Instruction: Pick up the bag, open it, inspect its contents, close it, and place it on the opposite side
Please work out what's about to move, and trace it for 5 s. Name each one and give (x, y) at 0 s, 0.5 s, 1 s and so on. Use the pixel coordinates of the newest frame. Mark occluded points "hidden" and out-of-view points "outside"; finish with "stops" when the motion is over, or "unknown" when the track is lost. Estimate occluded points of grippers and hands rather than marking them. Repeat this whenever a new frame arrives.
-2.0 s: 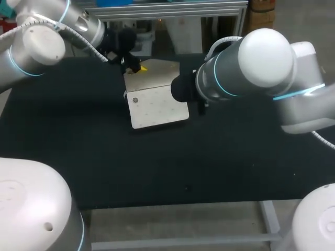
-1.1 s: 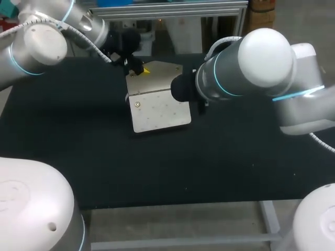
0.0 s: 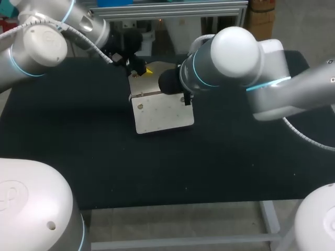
robot's right gripper: (176, 85) (173, 88) (173, 92) (172, 98) (173, 101) (172, 102) (171, 104) (171, 104) (171, 104) (171, 104) (171, 99)

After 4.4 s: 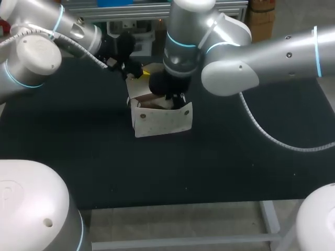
small white handbag: (159, 102) (159, 101) (159, 101) (159, 101) (159, 102) (160, 104) (161, 105) (162, 106) (163, 107) stops
robot's left gripper: (145, 72) (145, 72) (145, 72) (146, 72) (146, 72) (150, 74) (150, 79) (151, 82) (152, 83) (153, 84) (154, 85)
robot's right gripper: (171, 104) (171, 101) (172, 92) (175, 83) (185, 85) (189, 98) (192, 109) (191, 123) (187, 129) (186, 127) (184, 125)

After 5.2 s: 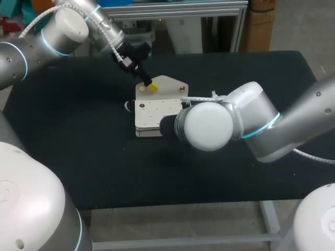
small white handbag: (163, 108) (163, 109) (163, 110) (163, 112) (163, 115) (163, 116) (163, 115) (163, 114) (163, 114) (163, 116) (163, 118)
robot's left gripper: (154, 85) (154, 86) (154, 87) (154, 90) (154, 98) (153, 103) (150, 96) (155, 91) (151, 90) (153, 101) (152, 108)

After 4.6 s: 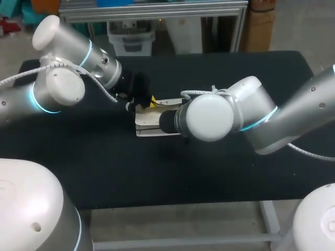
robot's left gripper: (153, 103) (152, 108) (154, 106) (153, 102) (155, 112) (152, 107) (146, 102) (152, 99) (150, 111) (150, 106) (146, 99)

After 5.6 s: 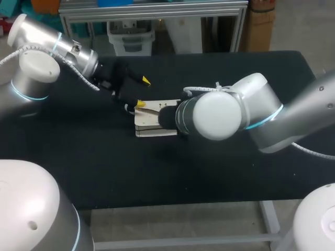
robot's left gripper: (144, 93) (138, 89) (140, 87) (138, 85) (133, 87) (133, 86) (138, 80) (133, 80) (133, 86) (132, 90) (134, 93)
robot's right gripper: (180, 116) (188, 106) (197, 97) (198, 93) (201, 91) (206, 90) (211, 87) (215, 87) (213, 95) (218, 103) (217, 103)

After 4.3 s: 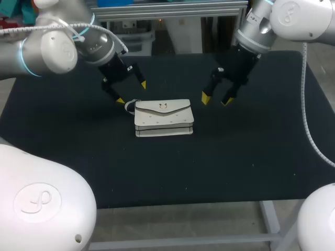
robot's left gripper: (132, 91) (132, 92) (134, 93) (134, 100) (136, 101) (134, 104) (134, 104) (136, 103) (138, 102) (138, 102) (139, 106)
robot's right gripper: (216, 100) (216, 103) (216, 103) (219, 107) (213, 111) (206, 110) (202, 107) (200, 104) (194, 101) (188, 103) (187, 105)

